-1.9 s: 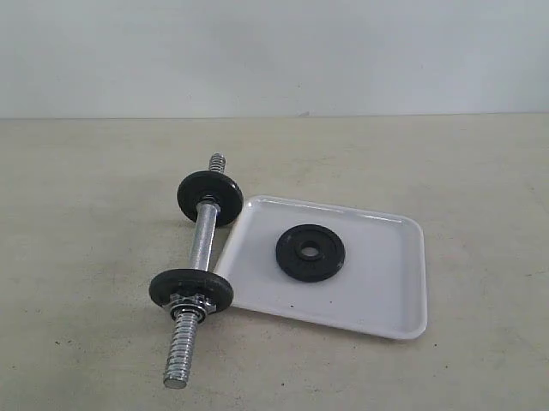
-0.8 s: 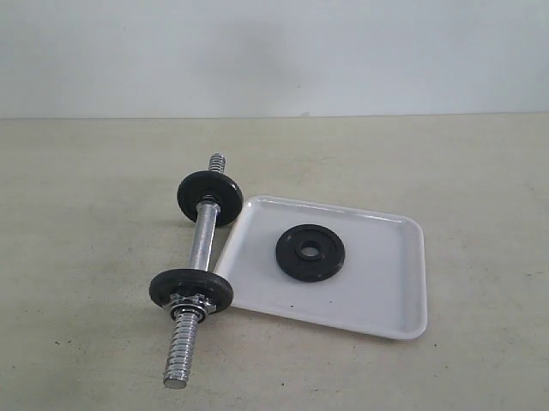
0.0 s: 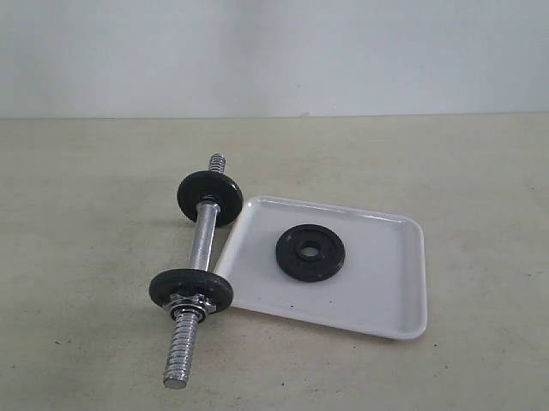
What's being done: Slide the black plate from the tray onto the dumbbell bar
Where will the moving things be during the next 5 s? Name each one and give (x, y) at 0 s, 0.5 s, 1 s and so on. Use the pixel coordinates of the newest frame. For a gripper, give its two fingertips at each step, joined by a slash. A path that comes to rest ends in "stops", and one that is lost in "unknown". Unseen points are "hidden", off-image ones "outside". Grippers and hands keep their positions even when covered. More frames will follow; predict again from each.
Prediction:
robot's left gripper: outside outside outside (37, 174)/(40, 173) (51, 169)/(53, 169) outside outside (41, 135)/(44, 136) (81, 176)/(83, 178) (78, 172)/(80, 174) (75, 168)/(77, 169)
robot's right gripper: outside outside outside (412, 166)/(412, 166) (407, 168)/(407, 168) (517, 111)/(517, 111) (456, 136)/(456, 136) (377, 184)/(377, 184) (305, 305)/(305, 305) (340, 323)/(340, 323) (360, 99)/(360, 99)

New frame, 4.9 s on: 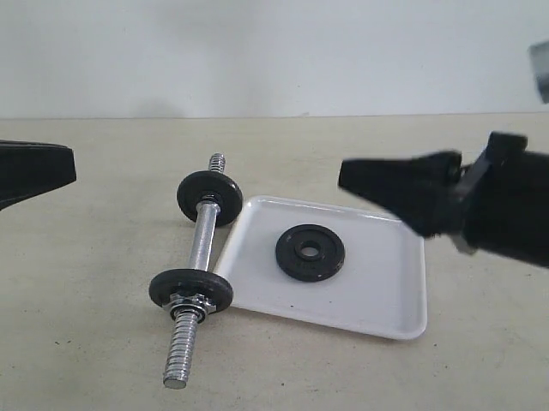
robot's left gripper: (75, 168)/(77, 169) (75, 168)/(77, 169) (66, 156)/(68, 157) (27, 126)/(30, 126) outside outside outside (43, 208)/(46, 207) (165, 188)/(168, 188) (173, 212)/(176, 212) (186, 212)/(189, 212)
robot's right gripper: (342, 169)/(342, 169) outside (477, 247)/(477, 247) (457, 257)/(457, 257) (452, 237)/(452, 237) (452, 236)/(452, 236) (451, 236)/(451, 236) (448, 214)/(448, 214) (431, 231)/(431, 231) (404, 253)/(404, 253) (404, 262)/(404, 262)

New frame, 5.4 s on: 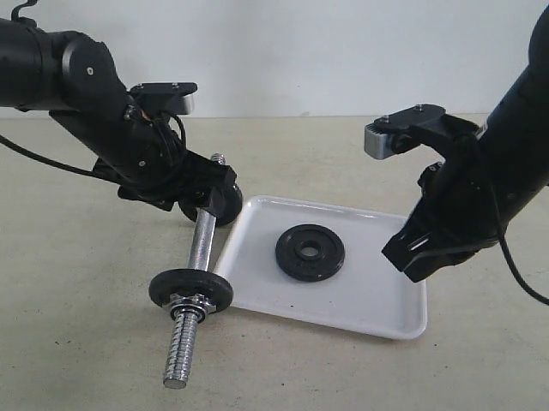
chrome dumbbell bar with plates: (196, 257) (196, 257) (196, 257) (196, 257) (196, 257) (192, 257) (193, 257) (194, 257) (193, 256) (185, 255) (168, 252)
robot's left gripper: (179, 203)/(226, 209) (188, 230)/(234, 229) (198, 222)/(244, 223) (188, 221)/(234, 223) (189, 234)/(234, 237) (200, 234)/(225, 235) (202, 228)/(227, 230) (202, 225)/(226, 227) (201, 225)/(226, 227) (202, 225)/(224, 228) (201, 223)/(216, 229)
robot's right gripper: (406, 267)/(406, 267) (408, 272)/(408, 272) (408, 275)/(408, 275) (409, 278)/(409, 278) (408, 275)/(408, 275) stops

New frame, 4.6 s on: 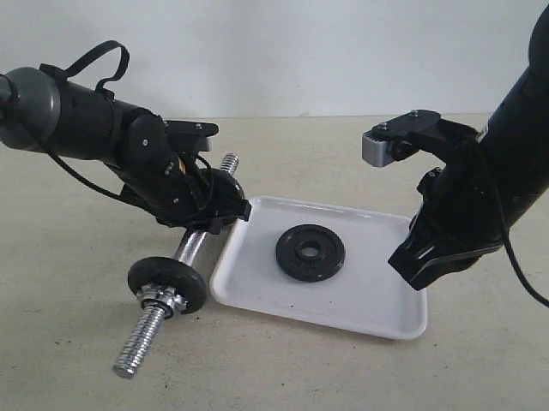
chrome dumbbell bar with plates: (184, 255) (164, 251) (155, 251) (147, 251) (140, 224) (130, 208) (118, 199) (107, 189) (100, 189) (97, 192) (97, 194)
robot's left gripper: (202, 226)/(221, 229) (201, 223)/(216, 229) (197, 219)/(212, 226) (185, 212)/(200, 220) (174, 186)/(190, 195) (157, 165)/(174, 174) (149, 154)/(167, 165) (133, 135)/(151, 146) (134, 138)/(152, 149) (130, 145)/(148, 155) (132, 146)/(151, 156)
robot's right gripper: (407, 275)/(407, 275) (404, 268)/(404, 268) (389, 230)/(389, 230) (381, 226)/(381, 226) (374, 245)/(374, 245) (335, 222)/(335, 222) (282, 246)/(328, 199) (282, 234)/(330, 188) (259, 217)/(315, 170) (241, 204)/(304, 167) (288, 257)/(352, 227)

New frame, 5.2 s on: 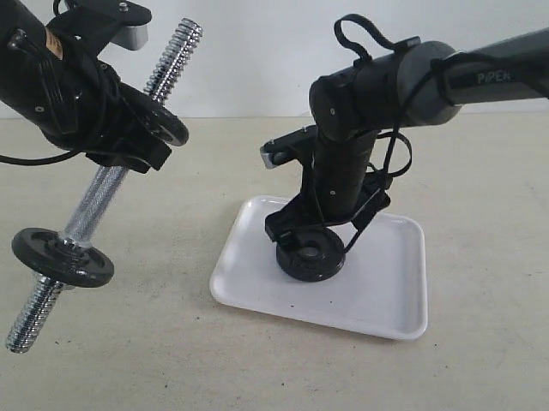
robot's right gripper: (289, 258)/(351, 226) (282, 258)/(345, 228) (282, 270)/(344, 241) (270, 265)/(332, 239) (265, 257)/(326, 231) (264, 256)/(325, 231) (266, 258)/(327, 231) (275, 266)/(336, 236) (278, 264)/(339, 236) (277, 261)/(340, 236) (270, 265)/(332, 232)

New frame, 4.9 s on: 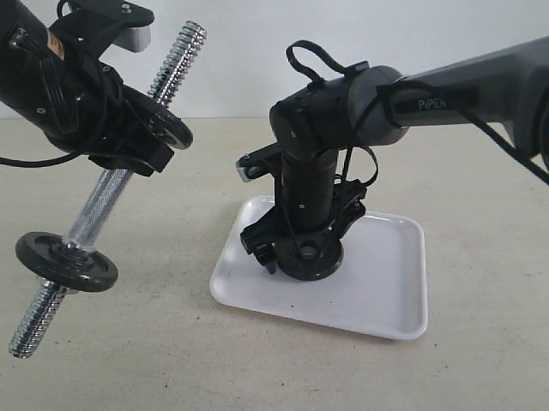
chrome dumbbell bar with plates: (101, 199) (101, 199) (101, 199) (101, 199) (100, 199) (100, 199) (100, 199) (100, 199) (100, 199) (100, 199) (90, 203)
black weight plate: (308, 253) (308, 253) (308, 253) (308, 253) (308, 253) (308, 253) (308, 253) (309, 253) (310, 254) (312, 258) (320, 247)
robot's left gripper: (137, 149)/(155, 159) (137, 149)/(155, 159) (137, 149)/(155, 159) (137, 150)/(155, 160) (137, 150)/(155, 160) (137, 150)/(155, 160) (137, 150)/(155, 160) (137, 150)/(155, 160) (137, 150)/(155, 160) (137, 150)/(155, 160) (124, 157)/(142, 169)
robot's right gripper: (270, 266)/(332, 233) (273, 264)/(333, 228) (271, 266)/(328, 227) (274, 267)/(334, 234) (274, 267)/(334, 236) (269, 265)/(331, 237) (268, 265)/(330, 237) (278, 265)/(330, 239) (279, 266)/(332, 240) (285, 275)/(333, 243) (294, 277)/(334, 237)

